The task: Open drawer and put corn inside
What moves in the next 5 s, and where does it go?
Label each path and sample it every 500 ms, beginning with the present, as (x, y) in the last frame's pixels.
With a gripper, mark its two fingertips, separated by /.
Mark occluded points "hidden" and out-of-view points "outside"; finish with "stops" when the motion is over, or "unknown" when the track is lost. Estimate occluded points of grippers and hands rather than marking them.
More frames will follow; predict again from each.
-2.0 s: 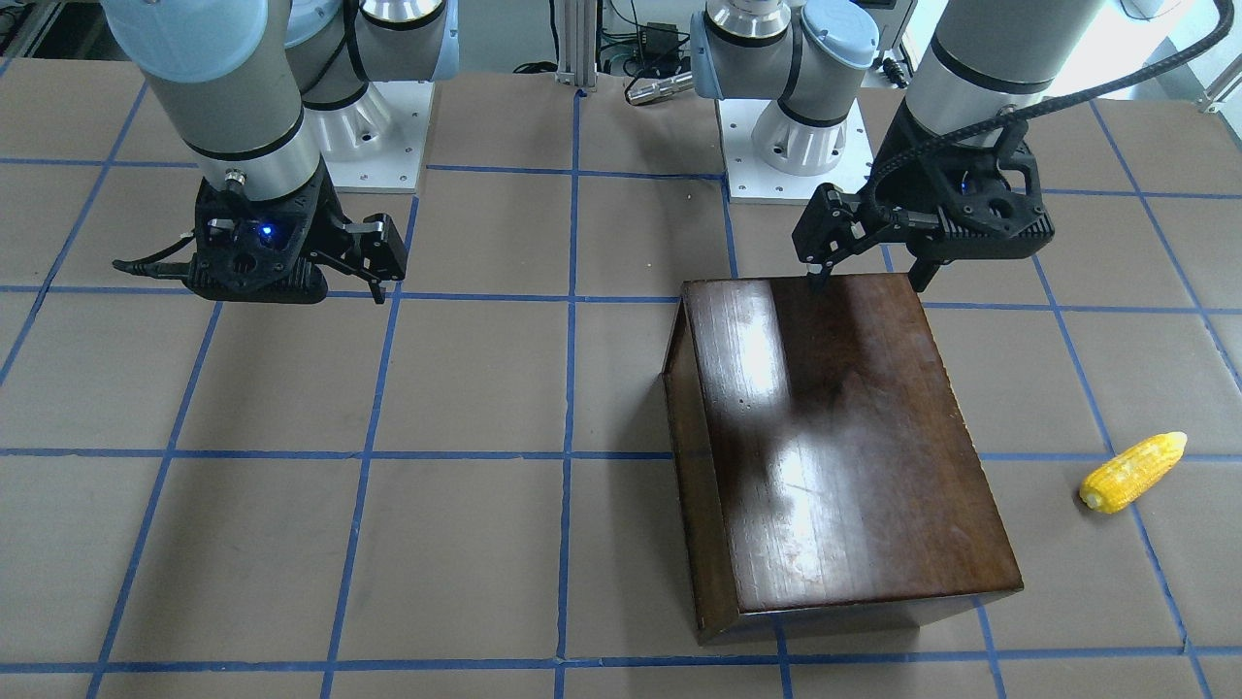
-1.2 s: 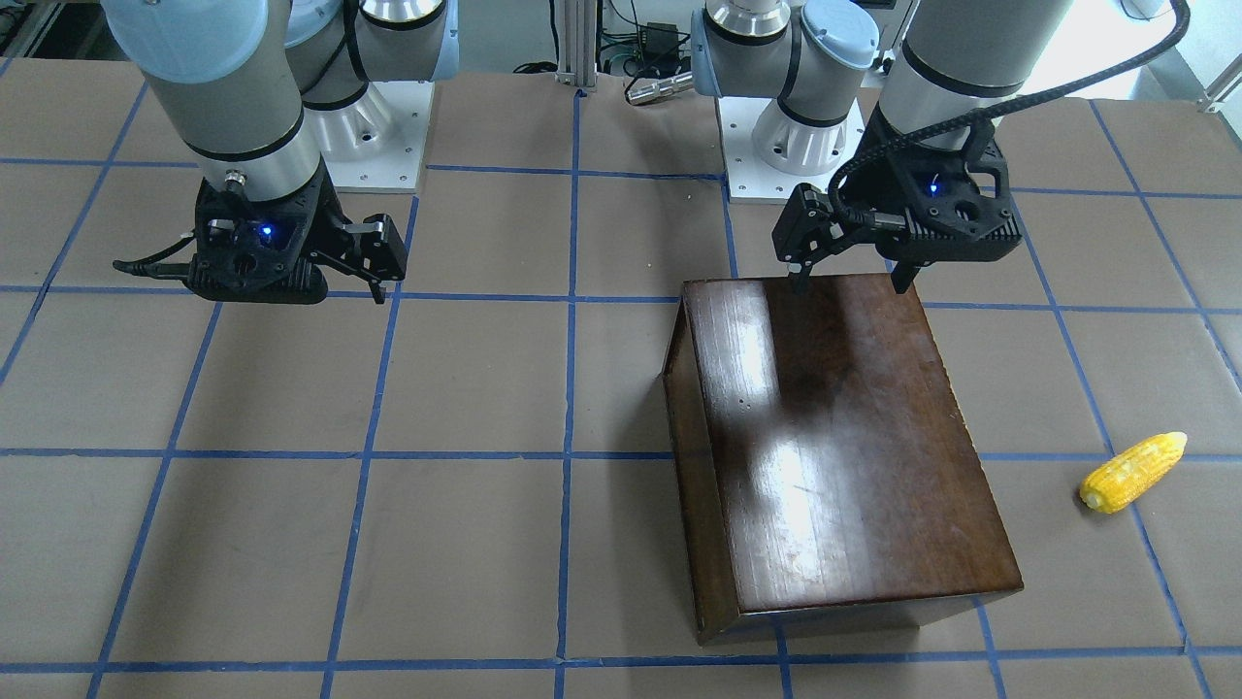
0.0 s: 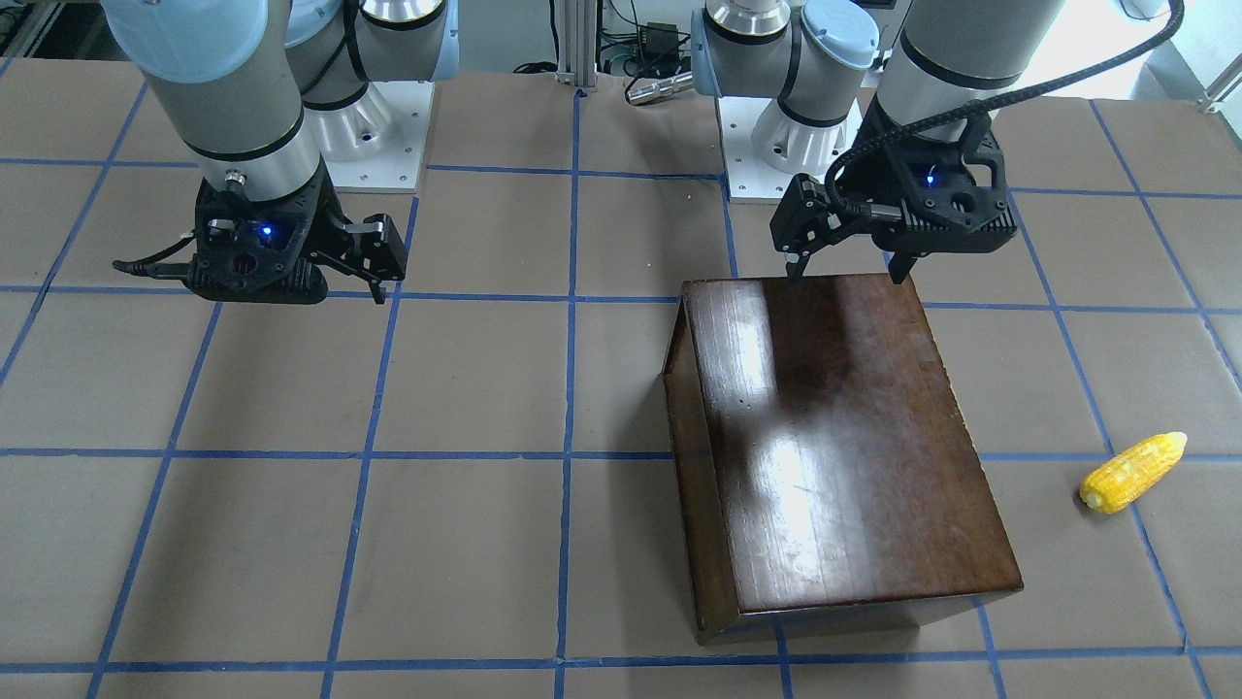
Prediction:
robot's left gripper: (886, 278)/(793, 277) (884, 279)/(791, 279) (880, 282)/(788, 282) (878, 283)/(787, 286) (880, 283)/(788, 285) (880, 281)/(788, 284) (910, 277)/(817, 280) (1009, 290)/(924, 297) (1053, 315)/(981, 323) (1070, 338)/(1003, 340) (1055, 363)/(993, 363)

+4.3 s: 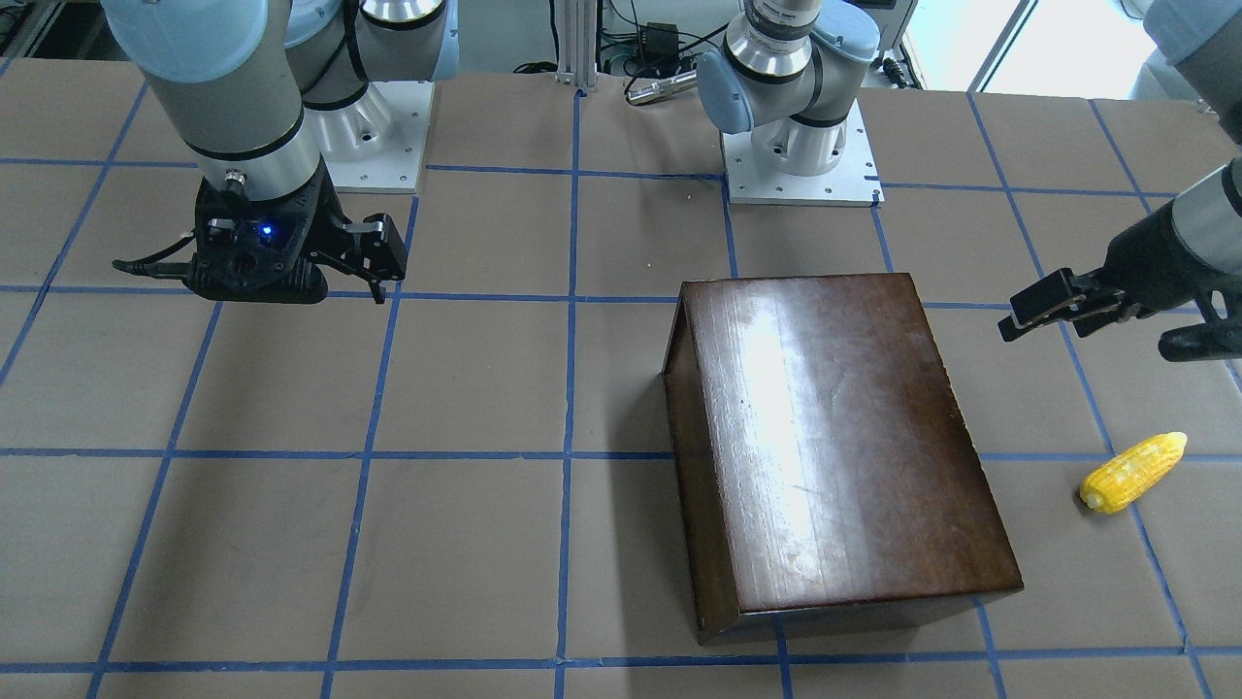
robot's left gripper: (1070, 330)/(1002, 334) (1057, 354)/(995, 355) (1046, 382)/(986, 381) (1027, 410)/(969, 405) (1013, 419)/(959, 415) (1001, 427)/(949, 423) (995, 432)/(944, 428) (997, 435)/(945, 431) (1000, 433)/(948, 430) (1013, 430)/(959, 428) (1038, 426)/(987, 425)

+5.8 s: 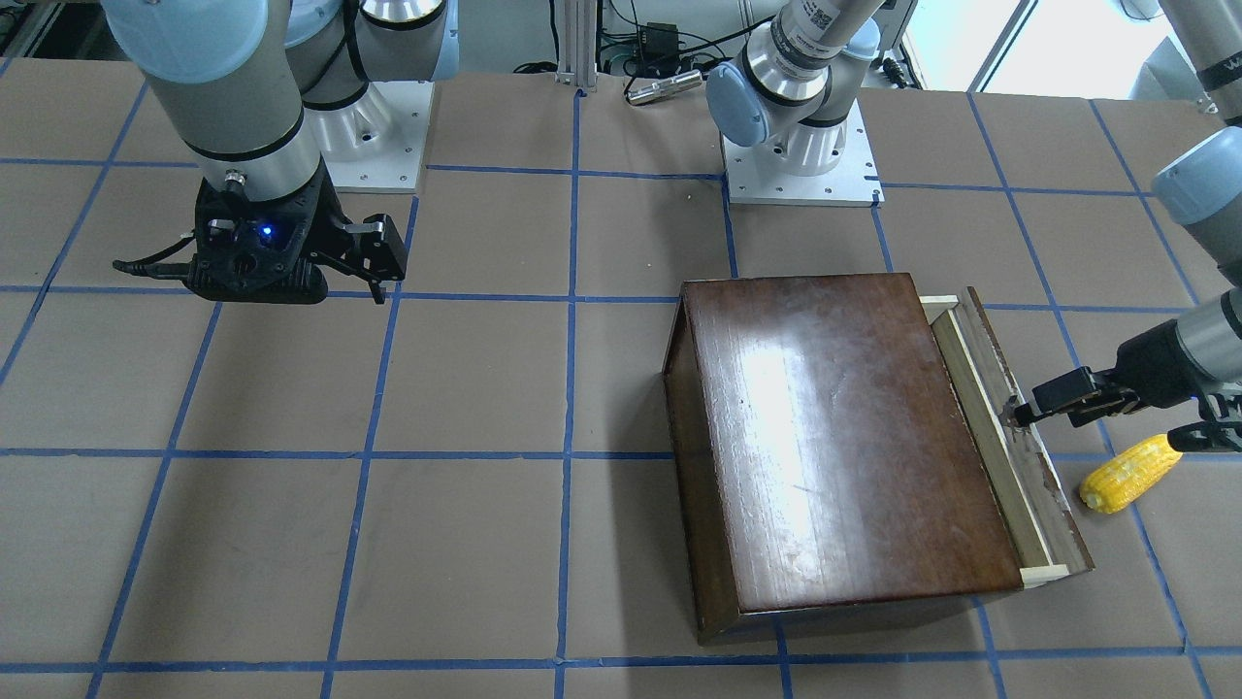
wooden drawer: (931, 441) (939, 440) (947, 439) (954, 439) stops
robot's left gripper: (1066, 421)/(1016, 419) (1076, 418)/(1027, 418) (1083, 416)/(1035, 417) (1102, 411)/(1055, 413) (1142, 408)/(1088, 410) (1182, 431)/(1114, 421) (1187, 467)/(1115, 439) (1176, 473)/(1108, 436) (1174, 472)/(1111, 432) (1167, 479)/(1106, 437) (1150, 477)/(1106, 446)

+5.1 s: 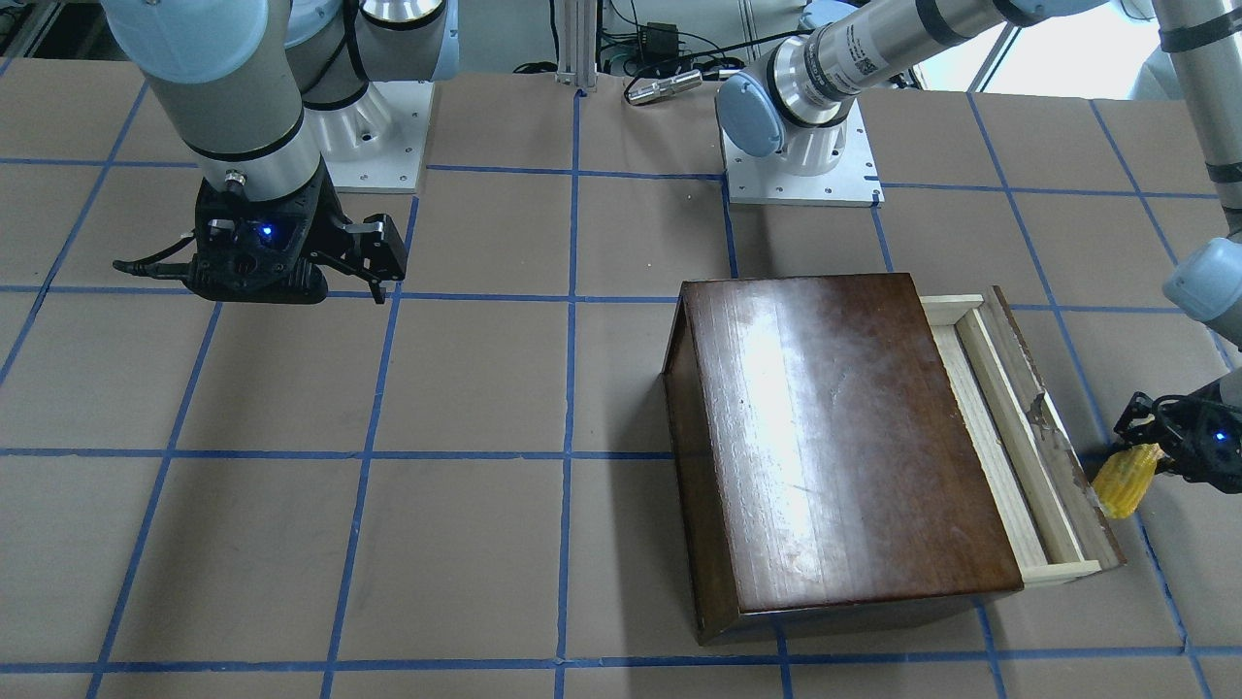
yellow corn cob: (1131, 474) (1138, 477) (1152, 472) (1183, 446) (1174, 422) (1143, 407) (1076, 406) (1042, 407) (1011, 409) (990, 410) (990, 410)
robot's left gripper: (1146, 475)/(1108, 448) (1136, 471)/(1115, 456) (1160, 470)/(1138, 456) (1196, 438)/(1172, 424) (1189, 404)/(1164, 394) (1128, 391)/(1103, 388) (1058, 393)/(1035, 394) (1022, 385)/(1001, 387) (1028, 383)/(989, 388) (1063, 369)/(987, 377) (1042, 335)/(957, 341)

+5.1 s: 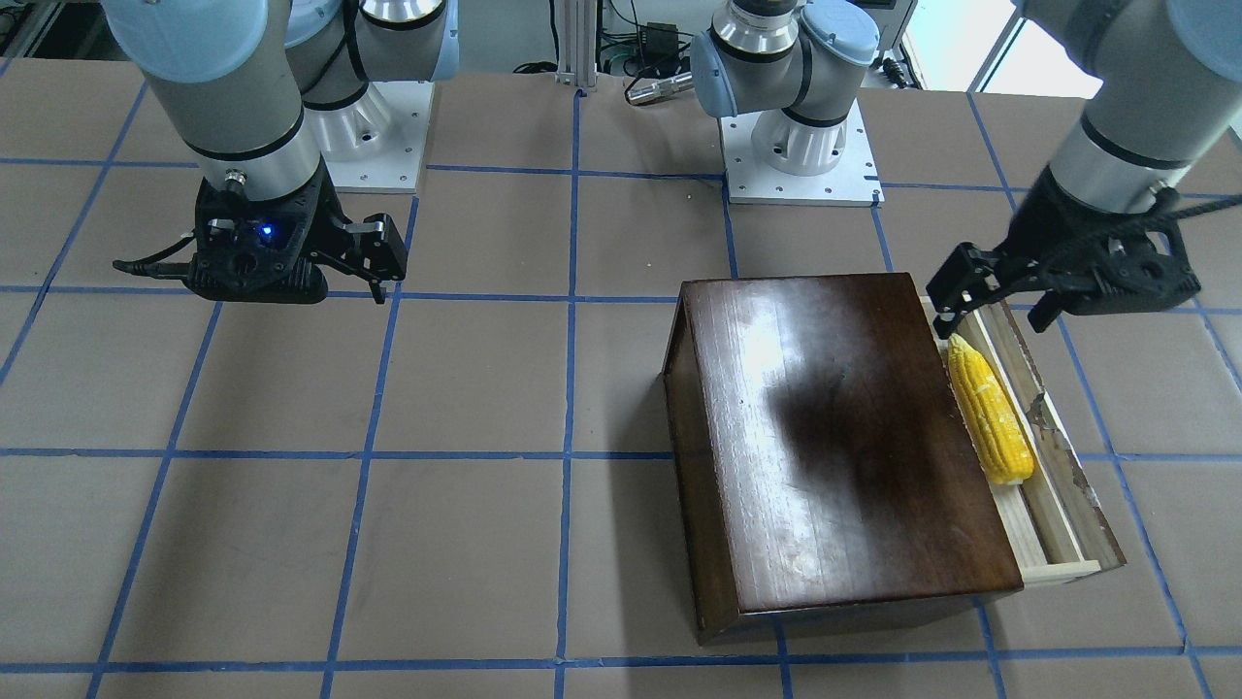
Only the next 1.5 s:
robot's left gripper: (1029, 330)/(943, 335) (925, 285)/(833, 285) (912, 249)/(818, 249) (921, 246)/(826, 246)

